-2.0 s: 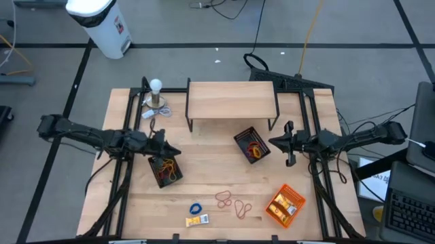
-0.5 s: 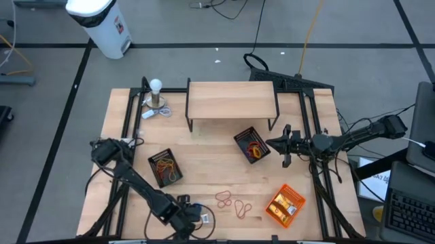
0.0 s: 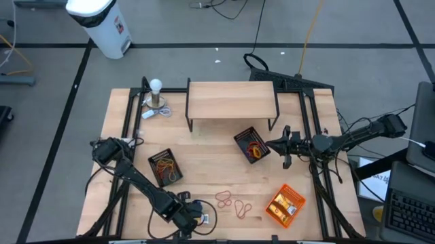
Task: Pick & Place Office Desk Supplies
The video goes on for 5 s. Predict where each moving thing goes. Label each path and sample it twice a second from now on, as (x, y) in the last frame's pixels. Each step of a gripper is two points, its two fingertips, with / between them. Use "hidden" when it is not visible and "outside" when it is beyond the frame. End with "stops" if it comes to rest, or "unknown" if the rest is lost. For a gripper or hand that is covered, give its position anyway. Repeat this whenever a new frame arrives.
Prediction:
yellow and white packet: (197, 220) (198, 223) (203, 198) (209, 174) (213, 165) (216, 166) (219, 167) (219, 167) (219, 167) (239, 170) (253, 174)
robot's left gripper: (191, 213)/(191, 220) (194, 219)/(194, 222) (199, 182)/(198, 184) (204, 164)/(203, 166) (209, 165)/(208, 167) (212, 167)/(211, 169) (212, 167)/(212, 168) (212, 167)/(211, 169) (211, 162)/(207, 167) (192, 152)/(191, 157) (185, 142)/(185, 142)
robot's right gripper: (266, 143)/(266, 143) (266, 144)/(266, 144) (262, 150)/(262, 150) (252, 160)/(252, 154) (233, 164)/(235, 152) (225, 166)/(225, 156) (222, 169)/(221, 161) (221, 165)/(221, 164) (225, 167)/(225, 166) (247, 171)/(247, 169) (261, 173)/(261, 171)

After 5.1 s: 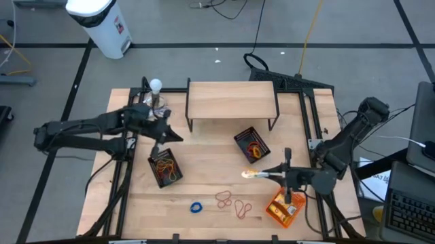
yellow and white packet: (255, 175) (265, 184) (283, 191) (293, 197) (290, 201) stops
robot's left gripper: (183, 139)/(183, 140) (182, 136)/(182, 136) (184, 131)/(184, 132) (185, 133)/(185, 134) (186, 139)/(186, 140) (187, 139)/(187, 139) (187, 139)/(187, 139) (185, 134)/(185, 134) (177, 129)/(177, 129) (180, 129)/(180, 130) (183, 131)/(183, 131)
robot's right gripper: (263, 173)/(263, 172) (273, 182)/(272, 180) (286, 197)/(286, 196) (302, 195)/(302, 194) (300, 190)/(301, 189) (298, 193)/(301, 188) (292, 185)/(295, 177) (272, 150)/(272, 147) (277, 144)/(277, 144) (275, 142)/(275, 142) (269, 142)/(269, 142)

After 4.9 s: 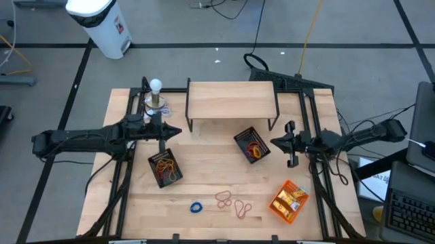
robot's left gripper: (182, 130)/(182, 130) (185, 144)/(185, 144) (189, 149)/(189, 150) (188, 151)/(188, 151) (189, 154)/(189, 155) (198, 170)/(198, 170) (207, 186)/(207, 189) (200, 192)/(198, 203) (214, 189)/(212, 199) (226, 193)/(224, 205) (223, 192)/(222, 199)
robot's right gripper: (271, 141)/(271, 141) (268, 134)/(268, 134) (265, 135)/(265, 135) (264, 136)/(264, 136) (265, 137)/(265, 137) (264, 138)/(264, 138) (263, 139)/(263, 139) (263, 142)/(263, 141) stops

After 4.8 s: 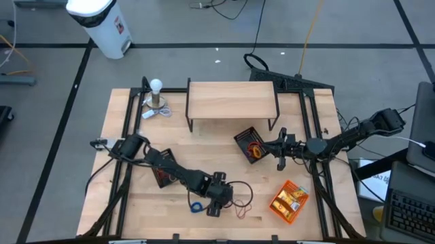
red rubber band: hidden hidden hidden (195, 164) (171, 161) (165, 167) (166, 171) stops
robot's left gripper: (223, 192)/(222, 202) (222, 197)/(222, 197) (222, 192)/(222, 192) (194, 164)/(194, 164) (167, 158)/(167, 158) (160, 164)/(160, 164) (163, 171)/(163, 171) (166, 168)/(166, 175) (170, 160)/(170, 170) (172, 150)/(170, 159) (174, 145)/(174, 146)

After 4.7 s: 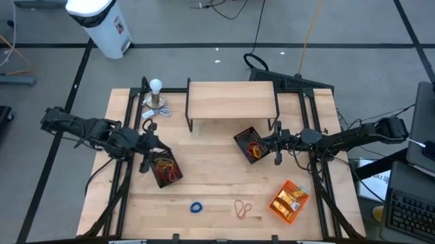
robot's left gripper: (171, 149)/(170, 155) (169, 137)/(169, 137) (167, 134)/(167, 134) (165, 131)/(165, 131) (170, 136)/(170, 136) (173, 137)/(173, 137) (174, 141)/(174, 141) (173, 135)/(173, 135) stops
robot's right gripper: (257, 138)/(257, 138) (257, 138)/(257, 138) (261, 136)/(261, 136) (267, 132)/(267, 132) (270, 132)/(270, 132) (269, 134)/(269, 134) (266, 137)/(266, 137) (264, 138)/(264, 138) (261, 134)/(261, 134) (230, 157)/(230, 157) (202, 185)/(202, 180)

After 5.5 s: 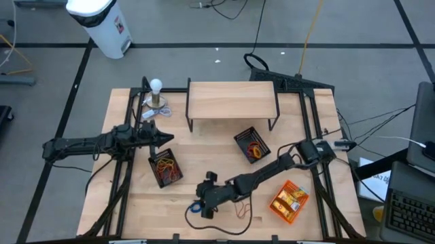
blue hair tie: (196, 207) (196, 207) (200, 199) (200, 197) (216, 178) (242, 161) (253, 146) (253, 142) (254, 141) (251, 143) (247, 146)
robot's right gripper: (194, 199)/(195, 190) (197, 203)/(198, 196) (203, 191)/(204, 189) (199, 193)/(199, 192) (214, 174)/(214, 174) (248, 152)/(248, 152) (254, 141)/(255, 140) (254, 136)/(255, 135) (254, 137)/(254, 136) (254, 138)/(254, 137) (252, 141)/(256, 136)

